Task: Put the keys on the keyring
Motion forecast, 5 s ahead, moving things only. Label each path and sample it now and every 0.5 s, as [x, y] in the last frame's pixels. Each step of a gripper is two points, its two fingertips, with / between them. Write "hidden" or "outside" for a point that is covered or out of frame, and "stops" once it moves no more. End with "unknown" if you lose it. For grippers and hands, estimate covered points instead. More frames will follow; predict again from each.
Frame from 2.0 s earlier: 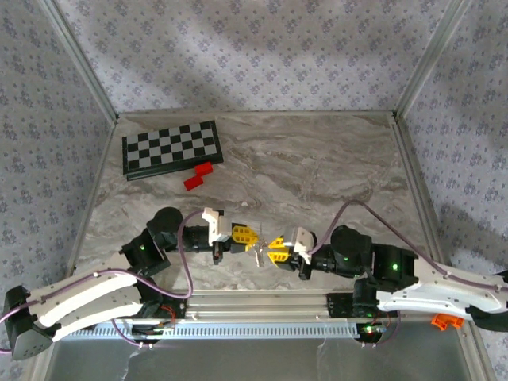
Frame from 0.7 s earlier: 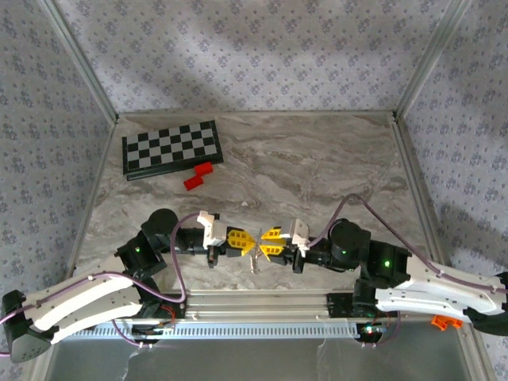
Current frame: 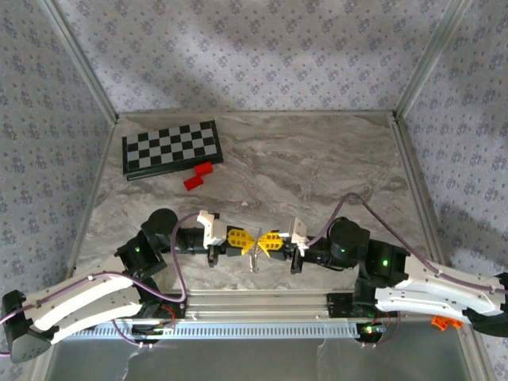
robot's left gripper: [255, 241]/[255, 241] [252, 229]/[254, 238] [256, 237]/[257, 245] [257, 239]/[258, 245] [258, 239]/[258, 243] [258, 241]/[258, 241] [259, 239]/[259, 239] [260, 237]/[261, 240] [260, 238]/[260, 242] [260, 240]/[261, 244] [261, 244]/[261, 244]

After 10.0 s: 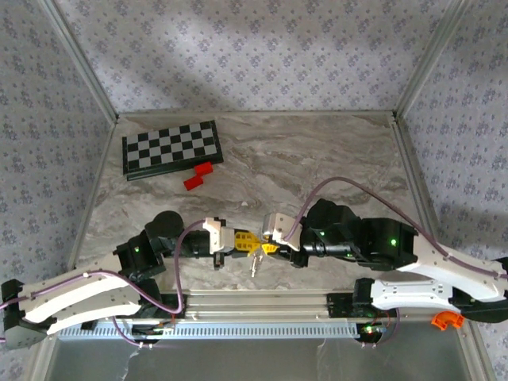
metal keyring plate with rings: [257, 254] [260, 252] [261, 252] [262, 253] [261, 252] [261, 253] [256, 261] [249, 264] [264, 256] [256, 260] [260, 257]
robot's right gripper: [264, 245]/[265, 238] [263, 247]/[264, 241] [263, 245]/[263, 245] [266, 245]/[266, 245] [266, 248]/[266, 248] [268, 248]/[269, 241] [266, 247]/[267, 245] [264, 249]/[264, 248] [264, 253]/[265, 246] [267, 251]/[268, 239] [264, 247]/[264, 247]

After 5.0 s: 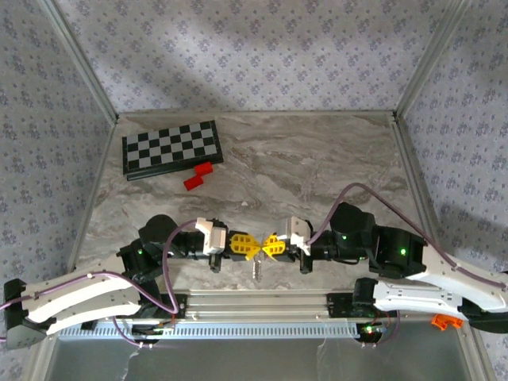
robot's left gripper: [260, 245]/[260, 246] [260, 234]/[261, 240] [261, 236]/[262, 241] [265, 242]/[265, 243] [263, 242]/[263, 242] [263, 243]/[263, 243] [261, 245]/[261, 245] [261, 247]/[261, 247] [261, 249]/[261, 249] stops
robot's right gripper: [264, 247]/[264, 247] [267, 242]/[267, 242] [269, 245]/[269, 244] [269, 245]/[269, 245] [269, 247]/[270, 238] [268, 246]/[268, 244] [268, 247]/[268, 244] [271, 256]/[272, 240] [269, 254]/[270, 242] [265, 256]/[265, 251] [266, 257]/[266, 256]

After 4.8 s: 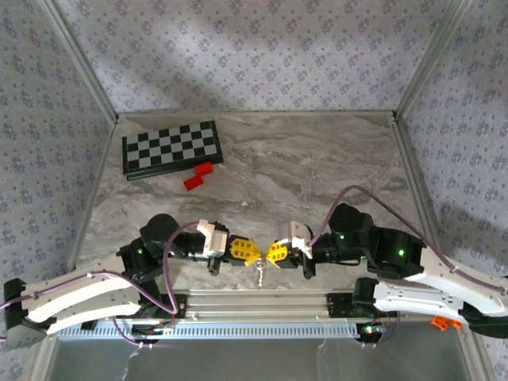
metal keyring plate with rings: [259, 263] [246, 267] [245, 267] [252, 264] [257, 261] [255, 261] [260, 261] [265, 260] [267, 254] [269, 247] [275, 242]
silver key with red tag: [261, 263] [262, 263] [262, 263] [261, 264] [261, 265] [261, 263] [262, 261] [263, 260] [266, 254] [270, 247] [274, 243]
robot's left gripper: [260, 252]/[260, 252] [260, 254]/[260, 254] [261, 255]/[261, 255] [261, 254]/[261, 254] [261, 252]/[261, 252] [260, 251]/[260, 251] [260, 251]/[260, 251] [261, 249]/[261, 249] [264, 246]/[264, 246] [268, 238]/[268, 238] [271, 233]/[271, 233]
robot's right gripper: [266, 256]/[266, 255] [262, 258]/[262, 258] [262, 259]/[262, 256] [265, 265]/[265, 251] [262, 264]/[262, 254] [260, 264]/[260, 254] [262, 256]/[262, 255] [264, 255]/[264, 255] [272, 251]/[272, 251] [278, 243]/[278, 243] [284, 235]/[284, 235]

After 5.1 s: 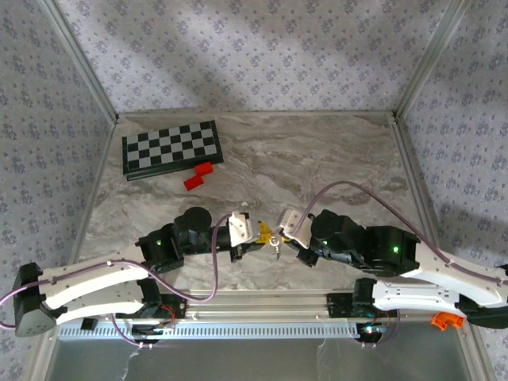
metal keyring plate with rings: [277, 241] [292, 230] [289, 211] [286, 192] [283, 181] [280, 176] [277, 171] [277, 180] [277, 196] [278, 207] [282, 212]
silver key with red tag: [275, 241] [295, 226] hidden hidden hidden hidden hidden hidden hidden hidden hidden
robot's left gripper: [270, 230]/[271, 234] [260, 222]/[269, 251] [252, 217]/[266, 248] [240, 209]/[259, 237] [234, 206]/[254, 232] [232, 204]/[254, 230] stops
robot's right gripper: [284, 234]/[284, 234] [294, 217]/[294, 217] [298, 205]/[299, 205] [297, 189]/[297, 189] [285, 163]/[285, 163] [280, 154]/[280, 154] [282, 164]/[283, 164] [289, 188]/[289, 188] [284, 213]/[284, 213] [289, 232]/[289, 232] [290, 238]/[292, 238]

